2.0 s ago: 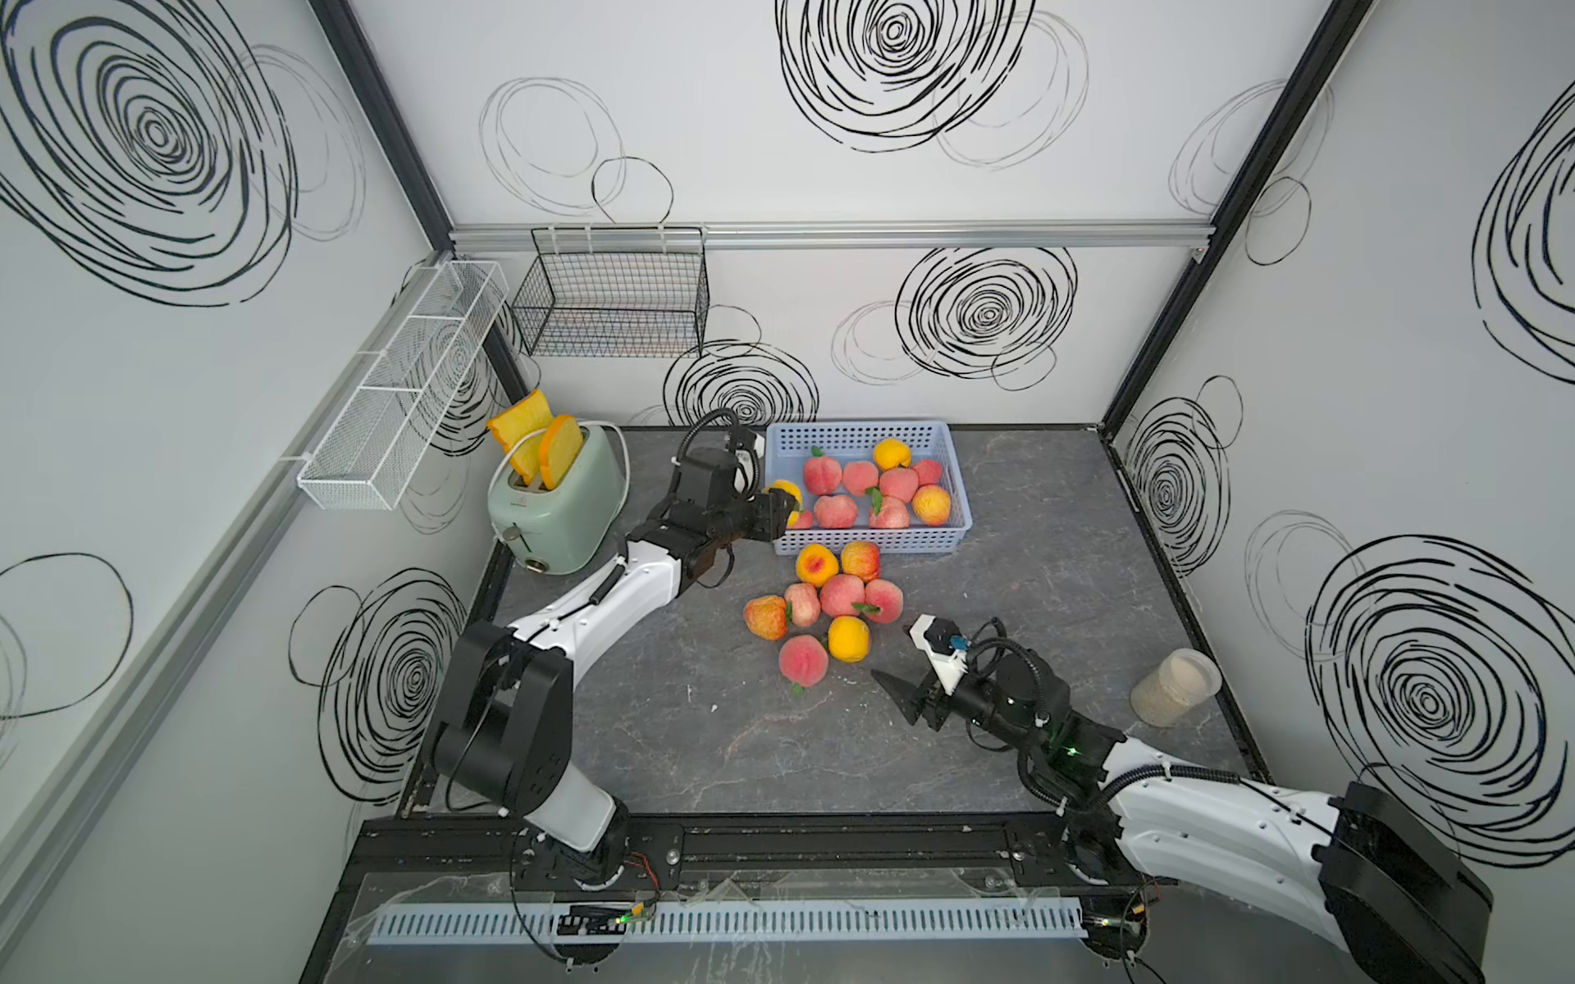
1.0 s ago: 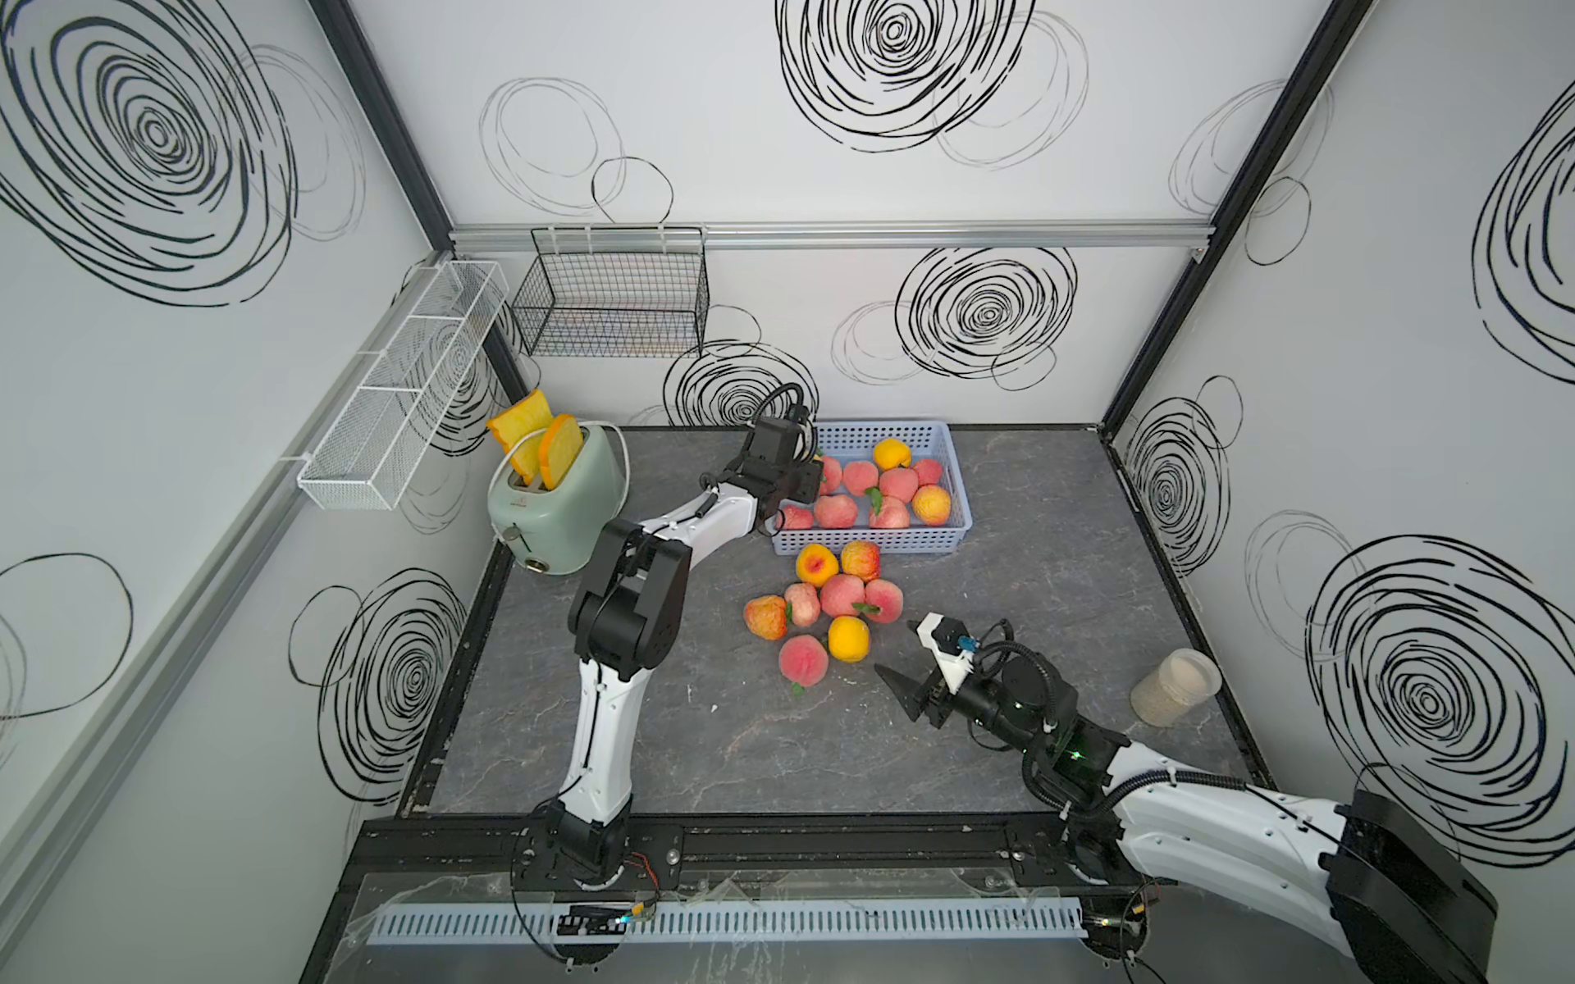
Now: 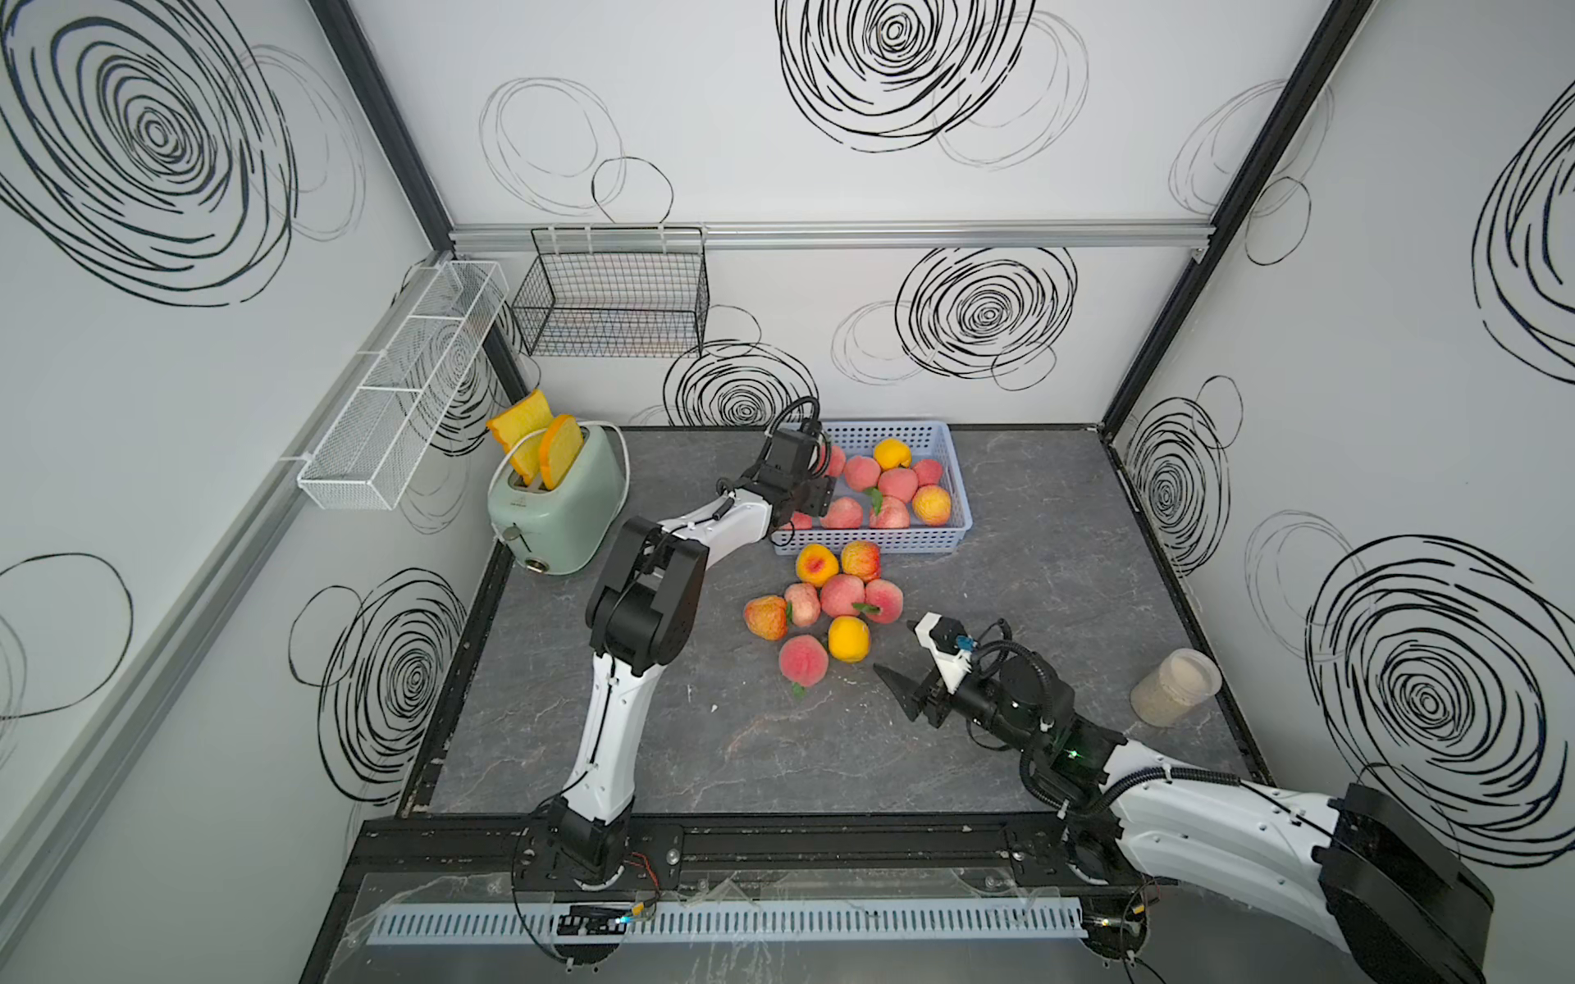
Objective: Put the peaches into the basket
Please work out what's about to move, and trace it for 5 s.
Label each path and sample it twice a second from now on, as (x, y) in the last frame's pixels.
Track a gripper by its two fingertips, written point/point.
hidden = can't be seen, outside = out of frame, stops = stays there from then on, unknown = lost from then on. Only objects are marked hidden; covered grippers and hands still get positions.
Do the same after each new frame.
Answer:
yellow peach: (849, 640) (849, 640) (849, 640) (849, 640) (849, 640) (849, 640) (849, 640) (851, 638) (862, 631) (894, 586) (929, 511)
left gripper: (829, 494)/(792, 477) (829, 492)/(792, 475) (817, 522)/(792, 499) (797, 632)/(810, 605) (810, 662)/(819, 645) stops
right gripper: (874, 667)/(911, 625) (874, 667)/(911, 625) (874, 667)/(911, 625) (874, 640)/(906, 627) (859, 647)/(886, 627) (847, 642)/(874, 617) (837, 635)/(867, 613) (840, 635)/(866, 613) (852, 628)/(878, 608) (884, 582)/(911, 567) (919, 513)/(939, 496)

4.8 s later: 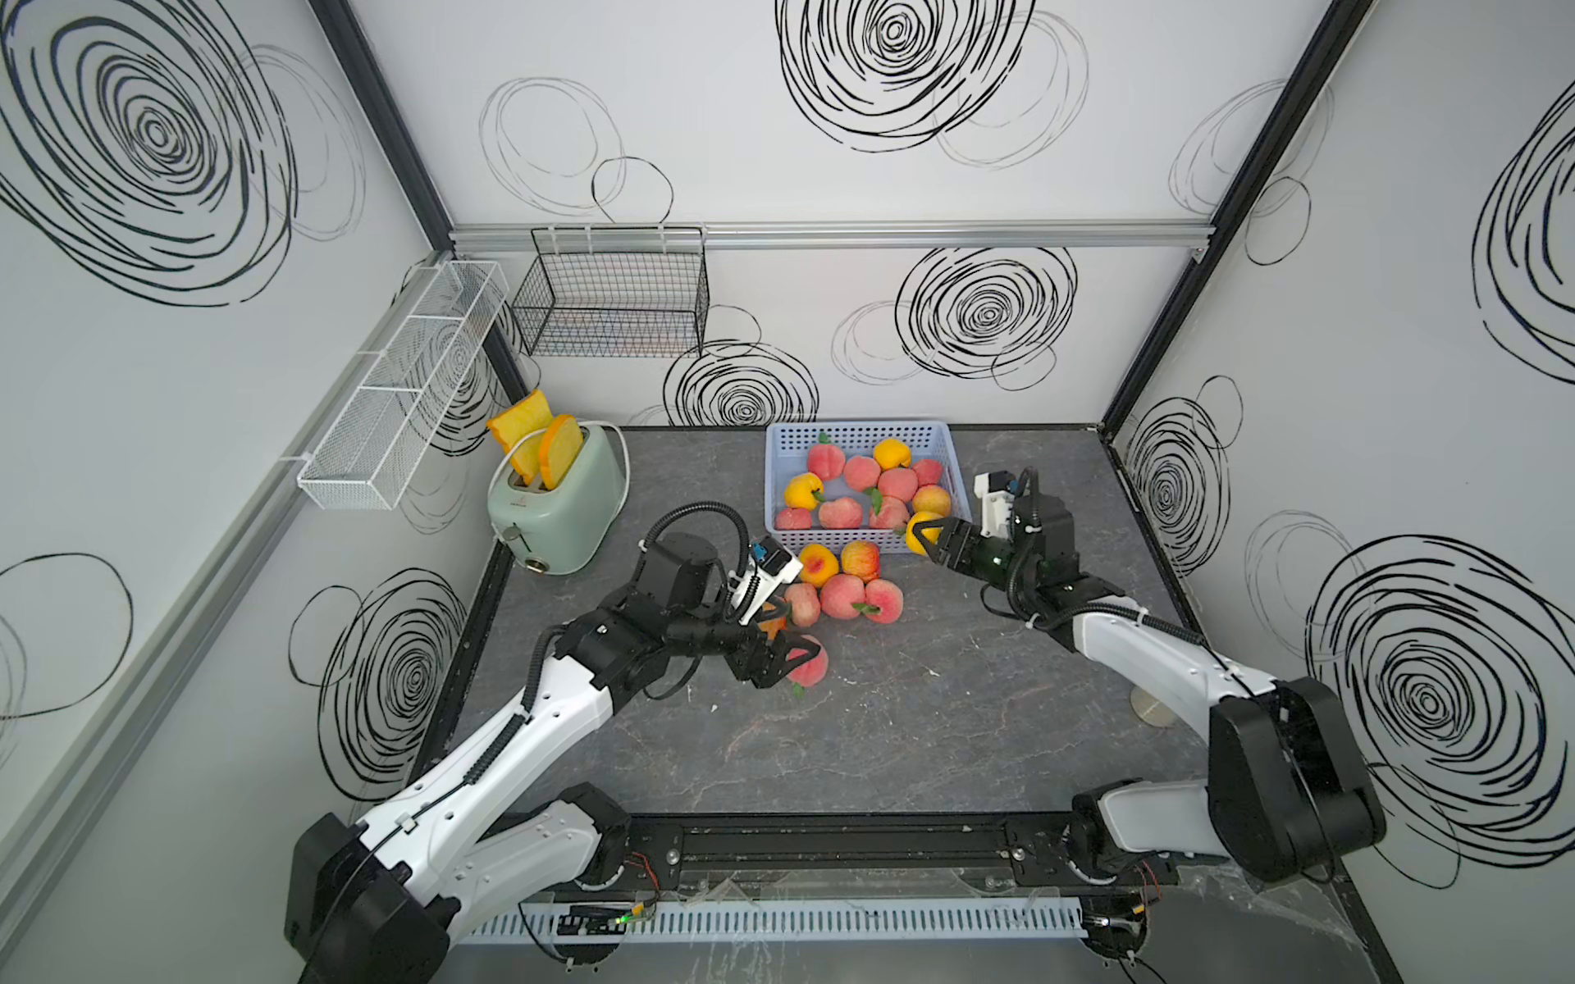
yellow peach: (925, 531) (934, 480) (930, 451) (922, 444) stops
right gripper: (916, 529)/(940, 517) (924, 488)/(938, 466) (919, 462)/(930, 438) (907, 452)/(921, 431) (903, 450)/(918, 430) (910, 454)/(922, 430) (917, 458)/(926, 428) (923, 462)/(930, 428) (917, 548)/(942, 523) (904, 638)/(939, 612) (883, 684)/(915, 652)

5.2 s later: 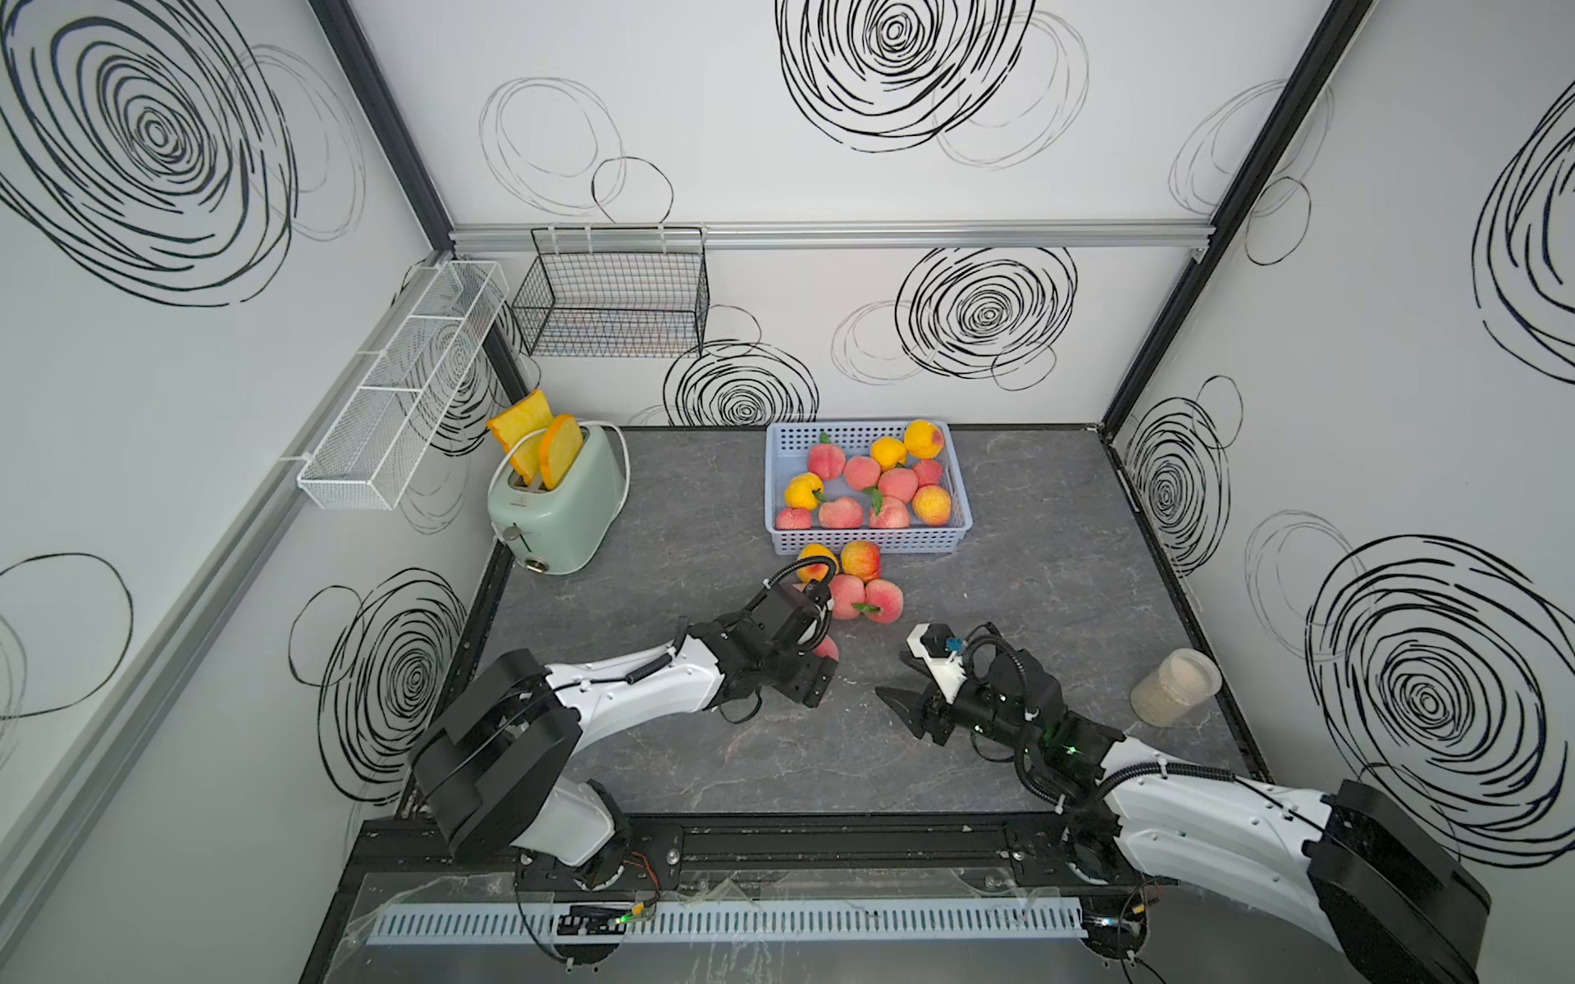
pink peach: (817, 654) (819, 654) (824, 645) (809, 547) (797, 470) hidden hidden hidden hidden hidden (795, 455)
left gripper: (832, 672)/(810, 637) (837, 664)/(810, 637) (842, 657)/(817, 630) (827, 557)/(801, 534) (816, 476)/(788, 457) (820, 467)/(789, 452) (824, 460)/(789, 447) (824, 458)/(784, 445) (824, 460)/(780, 445) (828, 480)/(789, 463) (833, 512)/(804, 493)
right gripper: (876, 689)/(908, 657) (874, 686)/(908, 654) (876, 681)/(908, 649) (879, 680)/(911, 644) (881, 679)/(913, 640) (880, 679)/(912, 640) (879, 679)/(911, 640) (879, 679)/(911, 640) (879, 678)/(911, 640) (889, 658)/(924, 629) (907, 628)/(946, 611)

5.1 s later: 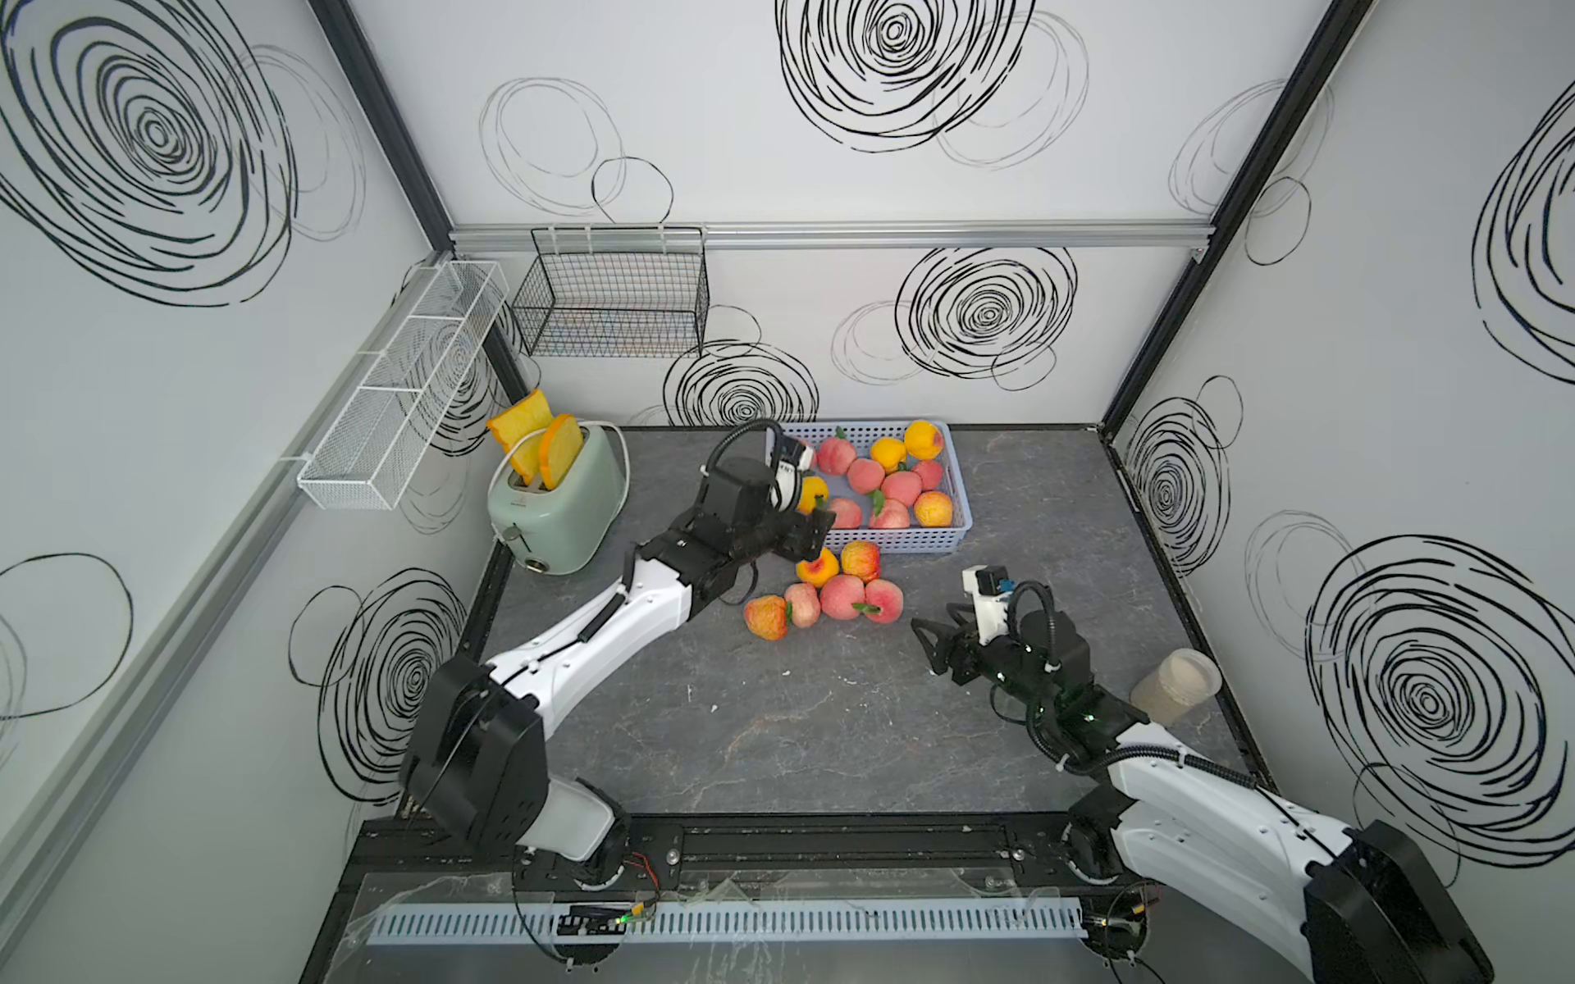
pink peach with leaf: (881, 600) (881, 600) (881, 600) (881, 600) (886, 600) (896, 598) (927, 579) (930, 542) (926, 500) (917, 493) (908, 495)
left gripper: (834, 519)/(807, 499) (828, 609)/(803, 594) (829, 633)/(806, 616) (829, 635)/(807, 617) (829, 635)/(807, 617) (832, 632)/(807, 615) (840, 616)/(813, 601) (842, 609)/(816, 595) stops
right gripper: (911, 622)/(950, 608) (898, 606)/(929, 587) (900, 615)/(892, 583) (896, 617)/(879, 583) (898, 615)/(879, 583) (911, 610)/(891, 581) (941, 592)/(922, 564) (941, 556)/(921, 528) (932, 517)/(912, 488) (918, 510)/(903, 482) (910, 511)/(899, 483)

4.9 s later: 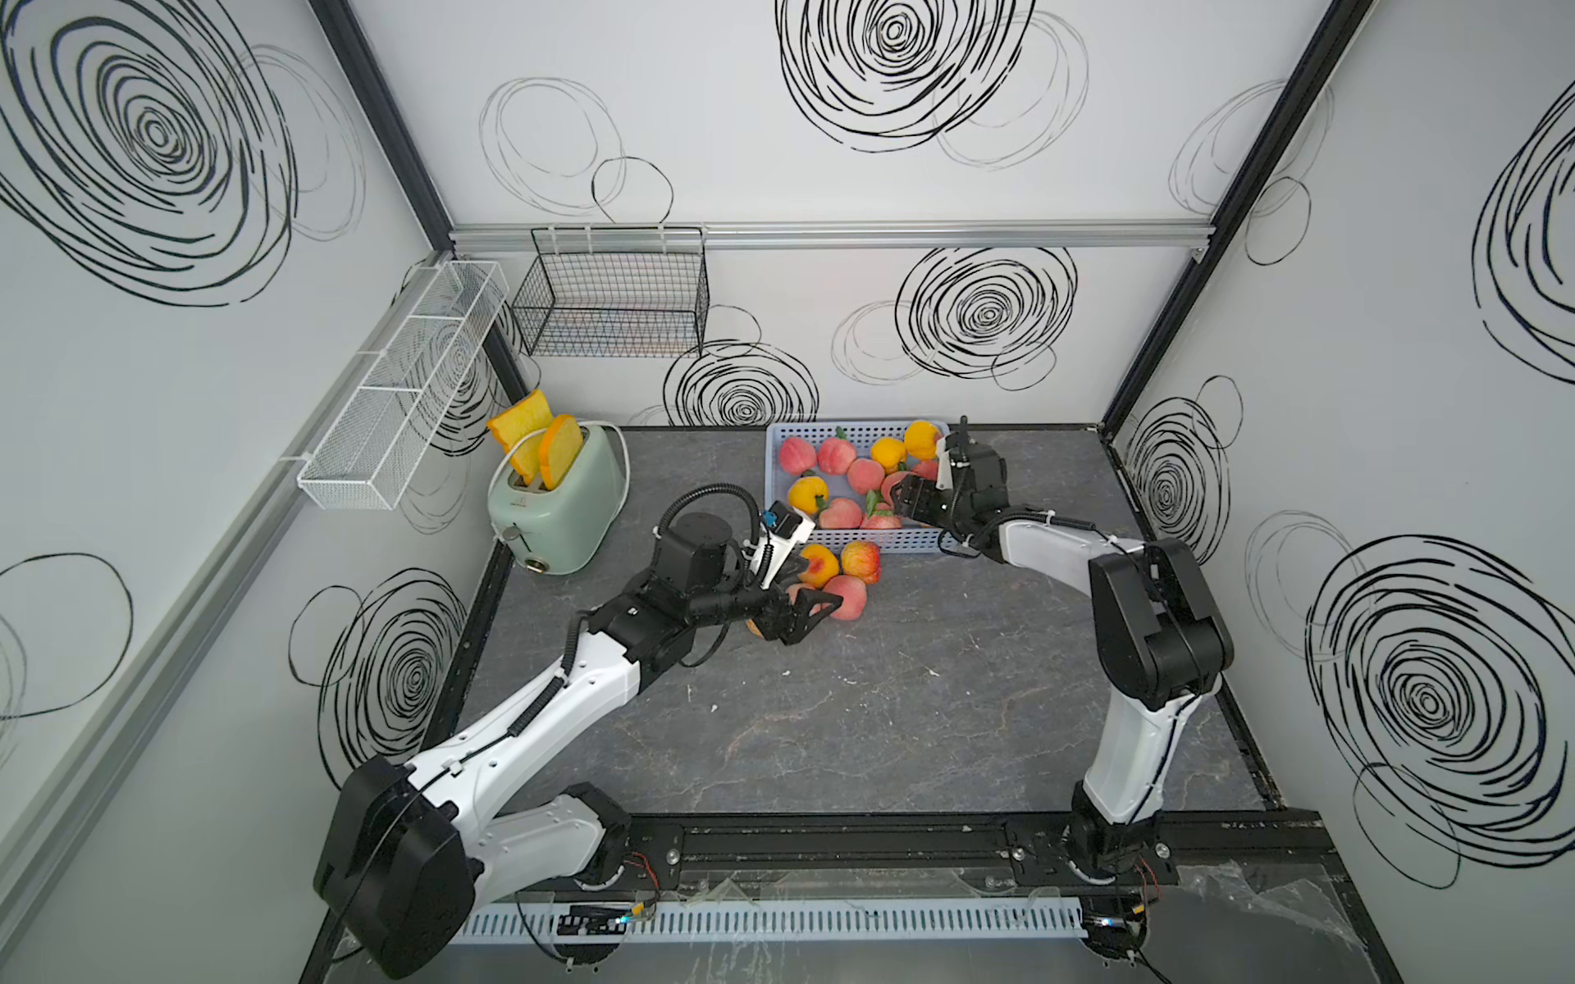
left gripper: (842, 603)/(817, 590) (842, 603)/(817, 590) (837, 595)/(810, 585) (815, 590)/(787, 585) (795, 613)/(770, 595) (780, 630)/(775, 595) (779, 628)/(775, 595) (778, 627)/(775, 596) (778, 627)/(773, 597) (776, 627)/(771, 598) (771, 608)/(766, 578)
right gripper: (906, 512)/(896, 485) (925, 509)/(911, 477) (933, 571)/(925, 541) (940, 659)/(925, 617) (916, 622)/(957, 603) stops

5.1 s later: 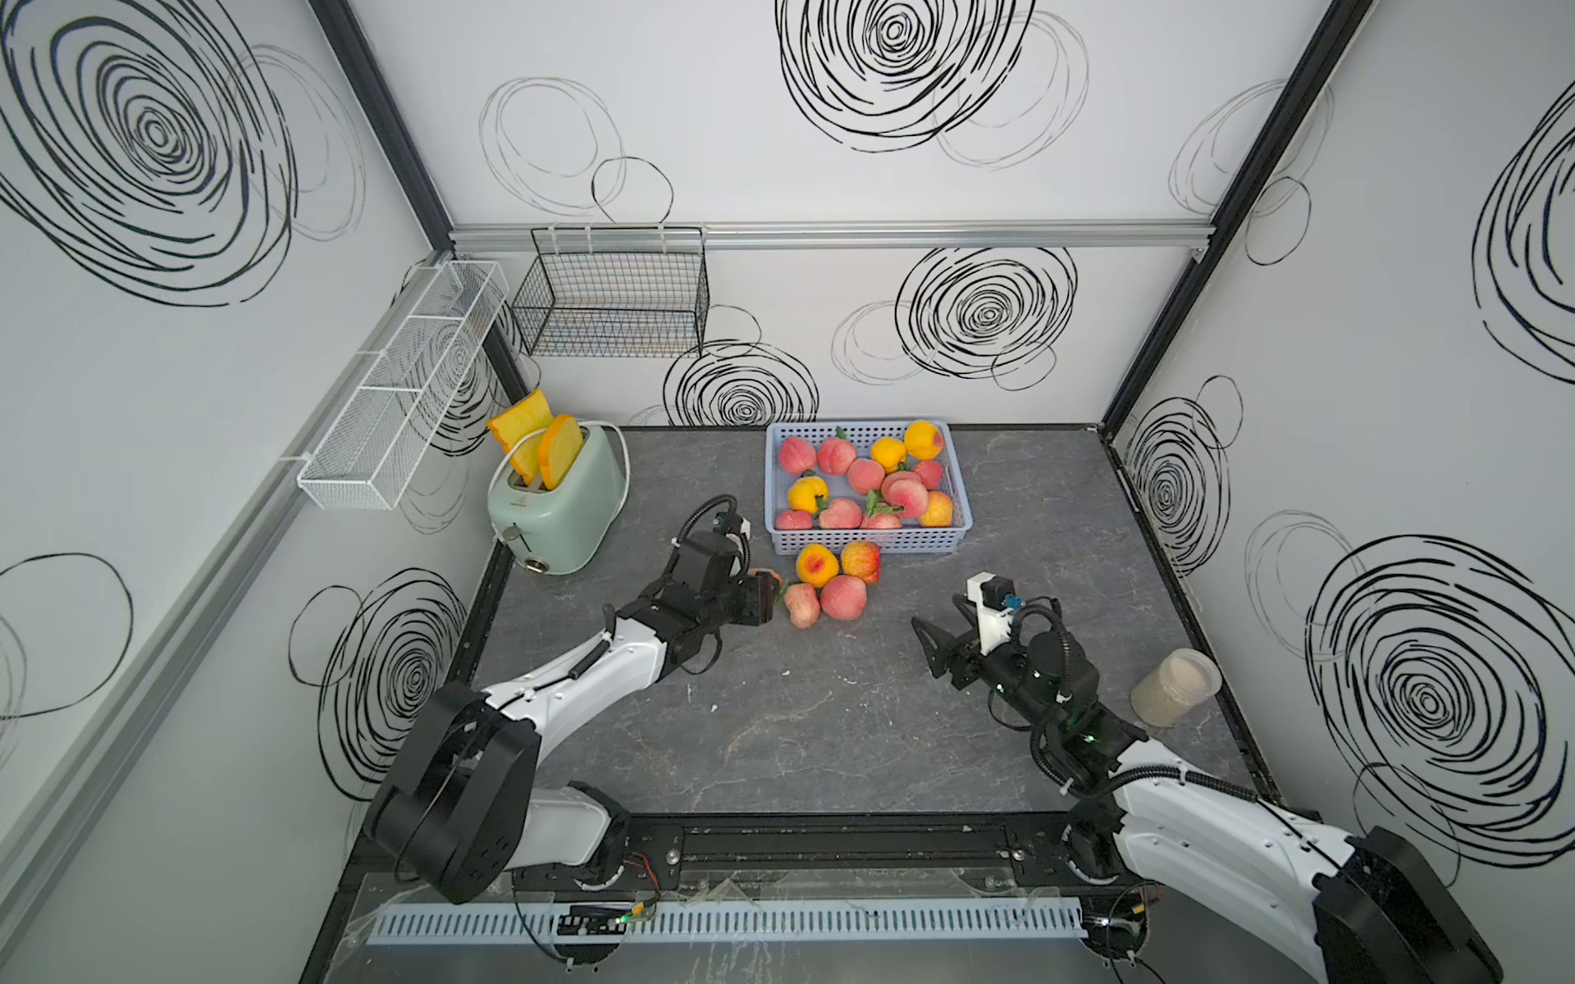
orange peach: (763, 590) (816, 510) (843, 481) (849, 481) (843, 492) stops
left gripper: (770, 603)/(765, 573) (828, 521)/(810, 495) (857, 492)/(837, 466) (863, 490)/(846, 464) (862, 492)/(841, 463) (853, 488)/(831, 464) (833, 544)/(810, 528) (824, 588)/(803, 573) (824, 608)/(807, 590) stops
right gripper: (911, 617)/(952, 598) (913, 615)/(954, 594) (913, 615)/(955, 593) (913, 615)/(955, 593) (913, 615)/(955, 593) (913, 615)/(955, 593) (902, 618)/(944, 600) (890, 609)/(928, 595) (881, 590)/(913, 578) (865, 578)/(897, 564) (853, 568)/(884, 551)

